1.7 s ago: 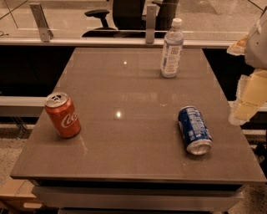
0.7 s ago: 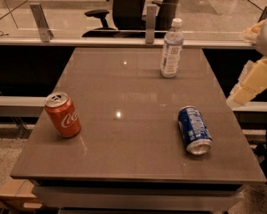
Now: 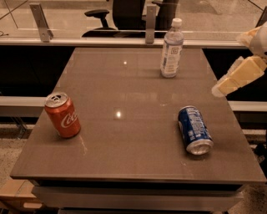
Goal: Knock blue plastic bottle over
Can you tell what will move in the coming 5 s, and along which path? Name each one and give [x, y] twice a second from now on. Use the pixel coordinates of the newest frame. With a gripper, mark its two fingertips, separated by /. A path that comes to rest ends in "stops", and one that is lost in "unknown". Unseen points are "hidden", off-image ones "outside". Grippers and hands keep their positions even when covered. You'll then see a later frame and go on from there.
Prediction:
robot gripper: [215, 92]/[238, 39] [213, 90]/[233, 39] [205, 90]/[228, 44] [195, 89]/[225, 49] [190, 81]/[223, 46] [187, 71]/[222, 41] [180, 65]/[212, 38] [171, 63]/[199, 36] [164, 61]/[185, 35] [161, 62]/[178, 37] [161, 59]/[172, 41]

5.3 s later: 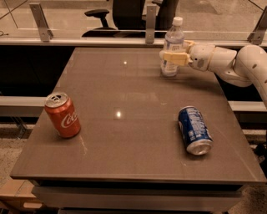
clear plastic bottle with blue label: [173, 49] [176, 48] [179, 48] [186, 45] [193, 43] [198, 39] [199, 38] [192, 42] [184, 50] [183, 57] [183, 62]
robot gripper: [162, 54]/[168, 44] [165, 54]/[170, 43] [168, 53]/[173, 42] [175, 52]/[179, 41] [182, 51]/[185, 39] [187, 49]/[189, 37] [189, 48]/[190, 36] [182, 52]/[184, 40] [176, 60]/[177, 49] [175, 66]/[177, 55] [176, 71]/[177, 60]

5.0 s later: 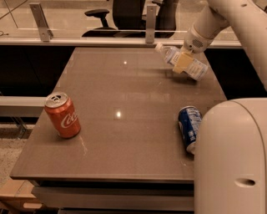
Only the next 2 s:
clear plastic bottle with blue label: [183, 62] [183, 65] [183, 67] [182, 68] [181, 69]
robot gripper: [176, 71]/[177, 60] [177, 75]/[178, 64] [178, 77]/[179, 66] stops

